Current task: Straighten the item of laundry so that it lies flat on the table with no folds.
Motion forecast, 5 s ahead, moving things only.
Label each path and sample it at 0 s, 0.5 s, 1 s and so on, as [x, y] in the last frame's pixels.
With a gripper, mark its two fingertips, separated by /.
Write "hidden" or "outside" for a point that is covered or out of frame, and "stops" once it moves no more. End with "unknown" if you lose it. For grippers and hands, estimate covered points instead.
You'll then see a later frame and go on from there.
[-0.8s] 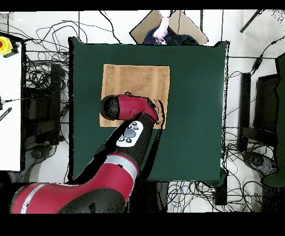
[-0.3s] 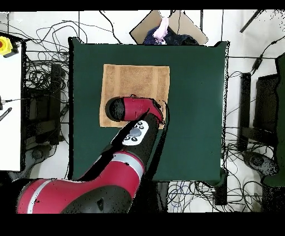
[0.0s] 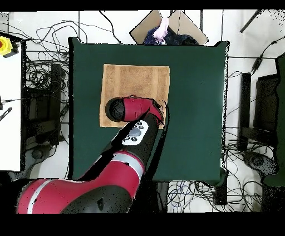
gripper: [143, 102]/[149, 106] [142, 103]/[148, 107] [142, 106]/[148, 110] [143, 106]/[149, 110] [147, 107]/[153, 111] [158, 116]/[165, 120] [161, 120]/[167, 124] [159, 120]/[166, 124] [159, 121]/[166, 125] [161, 121]/[167, 125] [171, 126]/[177, 129]

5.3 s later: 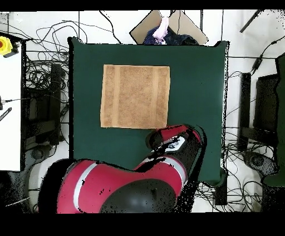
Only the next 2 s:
gripper: [180, 131]/[186, 134] [182, 132]/[189, 135] [180, 128]/[186, 131] [167, 117]/[174, 120] [159, 107]/[166, 110]

